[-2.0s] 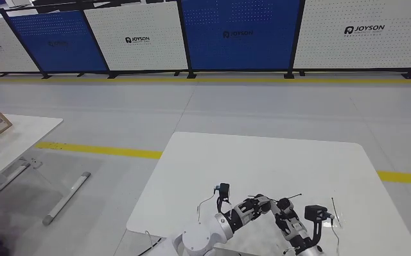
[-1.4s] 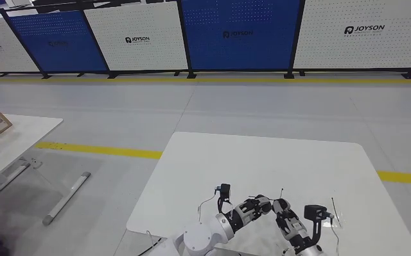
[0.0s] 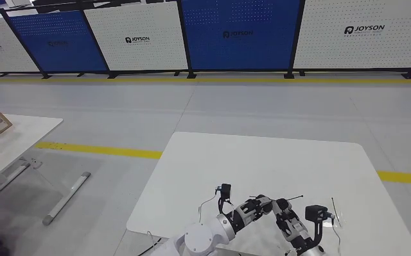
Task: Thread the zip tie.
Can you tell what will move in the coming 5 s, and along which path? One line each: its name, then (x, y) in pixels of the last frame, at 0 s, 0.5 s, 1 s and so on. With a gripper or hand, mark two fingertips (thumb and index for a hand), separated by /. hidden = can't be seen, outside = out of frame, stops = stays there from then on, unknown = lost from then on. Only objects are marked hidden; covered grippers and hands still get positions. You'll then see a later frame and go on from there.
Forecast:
robot's right gripper: (270, 201)/(276, 200) (270, 200)/(276, 200) (272, 200)/(273, 200) (270, 202)/(270, 202) (272, 201)/(272, 201) (268, 204)/(268, 204) (275, 200)/(275, 200) stops

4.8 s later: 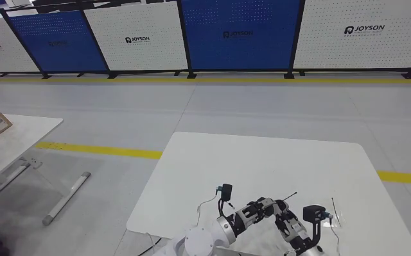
black zip tie: (285, 199) (287, 198) (283, 199) (281, 195) (279, 191) (279, 191) (281, 197) (282, 202) stops
black zip tie: (266, 204) (266, 204) (263, 202) (261, 200) (258, 198) (258, 199) (259, 203) (261, 206) stops
robot's left gripper: (272, 201)/(273, 197) (272, 199)/(272, 199) (272, 197)/(272, 197) (270, 196)/(270, 196) (264, 191)/(264, 190) (264, 194)/(264, 194) (268, 200)/(268, 200) (269, 202)/(269, 202) (269, 202)/(269, 202) (270, 207)/(278, 206) (275, 206)/(275, 206)
robot's right gripper: (272, 201)/(272, 201) (271, 201)/(272, 201) (268, 203)/(268, 203) (268, 203)/(269, 203) (274, 200)/(282, 199) (281, 198)/(290, 198) (285, 195)/(290, 196) (288, 195)/(289, 195) stops

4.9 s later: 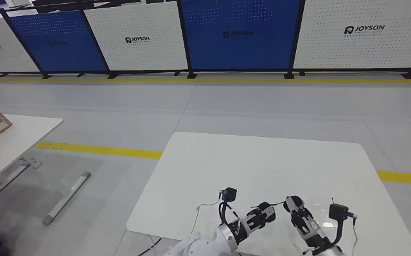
black zip tie: (281, 203) (281, 203) (281, 202) (277, 193) (274, 186) (275, 186) (280, 192) (283, 194) (285, 195) (290, 201) (288, 201)
black zip tie: (264, 206) (263, 206) (262, 205) (260, 199) (259, 194) (260, 194) (264, 199) (267, 201) stops
robot's left gripper: (275, 206)/(275, 206) (270, 202)/(273, 201) (271, 202)/(271, 202) (266, 192)/(266, 192) (264, 187)/(264, 187) (264, 187)/(264, 187) (269, 193)/(269, 193) (272, 196)/(272, 196) (273, 197)/(273, 197) stops
robot's right gripper: (286, 197)/(286, 197) (286, 197)/(286, 197) (286, 197)/(286, 197) (281, 199)/(293, 199) (278, 203)/(301, 202) (269, 208)/(297, 203) (270, 203)/(288, 200) (271, 202)/(283, 199) (271, 202)/(283, 199) (273, 200)/(278, 199) (270, 202)/(278, 199)

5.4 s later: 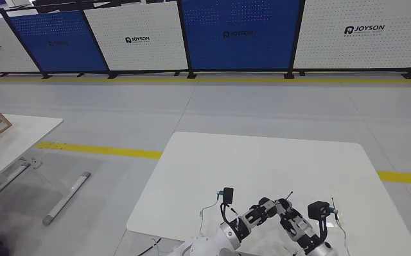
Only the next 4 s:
black zip tie: (286, 199) (288, 199) (289, 199) (288, 198) (287, 199) (286, 200) (286, 199) (289, 199) (298, 199)
right robot hand: (277, 202)/(280, 202) (276, 204)/(279, 203) (276, 205)/(279, 203) (276, 203)/(281, 202) (277, 203)/(282, 201) (278, 203)/(282, 201) (279, 203)/(282, 202) (277, 205)/(280, 204) (276, 211)/(281, 207)

